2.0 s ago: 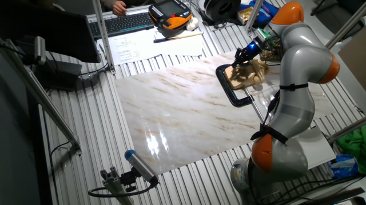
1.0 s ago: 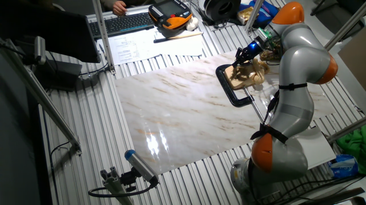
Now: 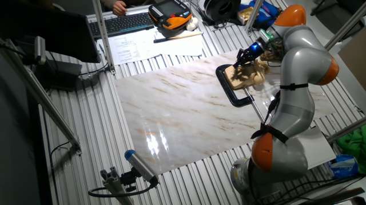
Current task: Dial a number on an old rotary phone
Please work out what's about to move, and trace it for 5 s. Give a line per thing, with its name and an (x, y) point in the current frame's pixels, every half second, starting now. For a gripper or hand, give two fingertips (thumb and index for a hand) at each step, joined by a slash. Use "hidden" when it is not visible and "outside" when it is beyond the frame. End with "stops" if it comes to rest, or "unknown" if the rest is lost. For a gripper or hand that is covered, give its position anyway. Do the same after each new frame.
human hand: (125, 6)/(126, 11) (125, 6)/(126, 11) (125, 6)/(126, 11) (125, 6)/(126, 11) (125, 6)/(126, 11) (125, 6)/(126, 11) (125, 6)/(126, 11) (125, 6)/(126, 11) (125, 6)/(126, 11) (130, 3)/(129, 8) (162, 17)/(161, 23)

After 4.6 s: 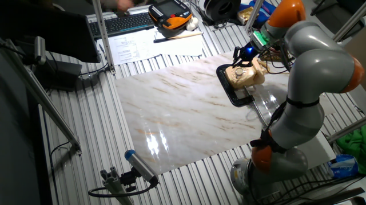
human hand: (132, 3)/(130, 7) (169, 20)/(168, 27) (207, 37)/(207, 46) (237, 51)/(238, 61) (237, 52)/(239, 61) (237, 53)/(239, 60) (237, 54)/(238, 61) (236, 55)/(234, 61) (211, 33)/(211, 39) (171, 7)/(175, 12) (143, 5)/(145, 10)
gripper: (231, 66)/(232, 68) (232, 66)/(233, 68) (231, 67)/(233, 68) (234, 66)/(235, 67) (234, 65)/(236, 67) (235, 65)/(236, 66) (237, 66)/(238, 67) (237, 66)/(238, 67) (237, 66)/(238, 67) (239, 64)/(240, 65) (235, 64)/(236, 65)

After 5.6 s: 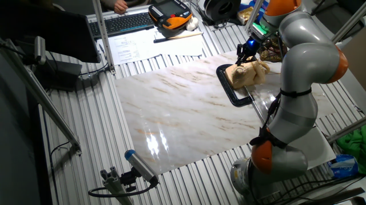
short stylus: (241, 60) (241, 61) (242, 61) (242, 62) (243, 62) (244, 63) (244, 64) (245, 66) (244, 67) stops
gripper: (236, 65)/(237, 66) (237, 65)/(238, 66) (237, 66)/(238, 67) (237, 66)/(238, 67) (238, 66)/(239, 67) (239, 66)/(240, 68) (240, 68)/(241, 69) (239, 70)/(240, 71) (239, 71)/(240, 72) stops

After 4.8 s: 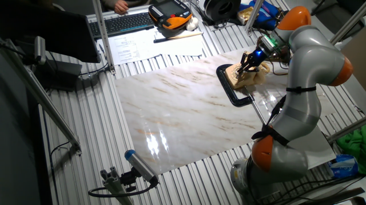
short stylus: (242, 69) (241, 69) (241, 69) (241, 69) (241, 70) (239, 70) (238, 69) (235, 67) stops
human hand: (127, 4)/(128, 9) (127, 4)/(128, 9) (127, 4)/(128, 9) (127, 4)/(128, 9) (127, 4)/(128, 9) (127, 4)/(128, 9) (127, 4)/(128, 9) (126, 4)/(127, 8) (126, 3)/(127, 8) (128, 4)/(126, 10) (156, 11)/(154, 19)
gripper: (238, 72)/(238, 74) (237, 73)/(237, 74) (236, 74)/(237, 75) (236, 74)/(237, 75) (236, 75)/(237, 76) (235, 75)/(235, 76) (234, 74)/(234, 75) (231, 71)/(232, 72) stops

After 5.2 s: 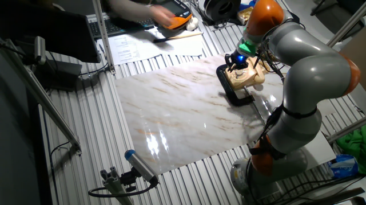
short stylus: (232, 67) (230, 67) (229, 67) (229, 67) (229, 67) (228, 67) (228, 66) (230, 66) (234, 65) (240, 63) (243, 61)
human hand: (174, 16)/(173, 24) (216, 43)/(218, 52) (229, 54)/(226, 60) (228, 55)/(226, 62) (228, 55)/(226, 63) (227, 56)/(225, 64) (226, 58)/(225, 66) (222, 57)/(221, 65) (199, 34)/(197, 42) (178, 12)/(176, 20) outside
gripper: (228, 71)/(229, 71) (228, 71)/(229, 71) (227, 71)/(229, 71) (227, 71)/(229, 71) (228, 71)/(229, 71) (226, 70)/(231, 71) (227, 70)/(230, 71) (228, 70)/(229, 70) (231, 68)/(233, 68) (235, 68)/(236, 69) (238, 65)/(240, 66)

